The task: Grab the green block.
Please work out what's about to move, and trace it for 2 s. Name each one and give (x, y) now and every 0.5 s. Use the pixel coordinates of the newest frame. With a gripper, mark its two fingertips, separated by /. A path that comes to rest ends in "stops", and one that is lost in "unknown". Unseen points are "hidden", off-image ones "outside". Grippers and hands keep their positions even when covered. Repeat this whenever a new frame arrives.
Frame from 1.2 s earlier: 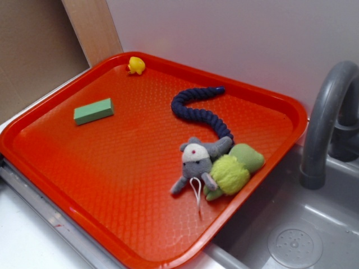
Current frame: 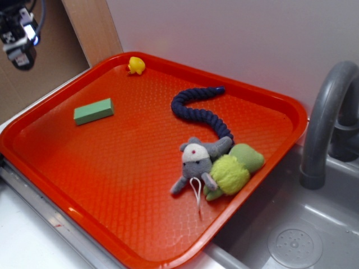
green rectangular block: (94, 112) (94, 112) (94, 112) (89, 114) (65, 91)
robot's right gripper: (33, 37)/(30, 55) (59, 81)/(56, 98) (74, 104)/(75, 123) (89, 114)/(90, 136) (57, 93)/(64, 108)

